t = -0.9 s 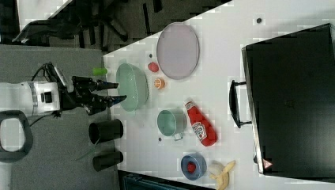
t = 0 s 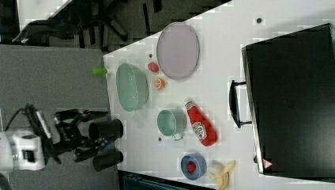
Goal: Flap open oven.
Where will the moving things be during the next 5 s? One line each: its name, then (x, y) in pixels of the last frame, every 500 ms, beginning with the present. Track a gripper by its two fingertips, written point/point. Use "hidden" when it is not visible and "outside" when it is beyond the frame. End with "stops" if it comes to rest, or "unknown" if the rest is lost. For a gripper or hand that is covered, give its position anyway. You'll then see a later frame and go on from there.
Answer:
oven door with black handle: (247, 105) (247, 105) (247, 105) (247, 105) (247, 105) (247, 105) (246, 105) (242, 104) (239, 103) stops
black robot gripper: (108, 113)/(115, 138) (135, 113)/(137, 131) (161, 113)/(159, 124) (193, 112)/(189, 119) (233, 110)/(229, 116) (243, 107)/(238, 111) (248, 105)/(243, 107) (240, 104)/(236, 106) (232, 104)/(229, 105) (229, 106)/(227, 107) (227, 107)/(225, 108)

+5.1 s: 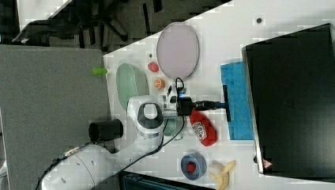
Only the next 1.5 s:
black robot gripper: (227, 105)/(225, 106) (185, 96)/(186, 98) (148, 95)/(151, 99) (117, 108)/(121, 112)

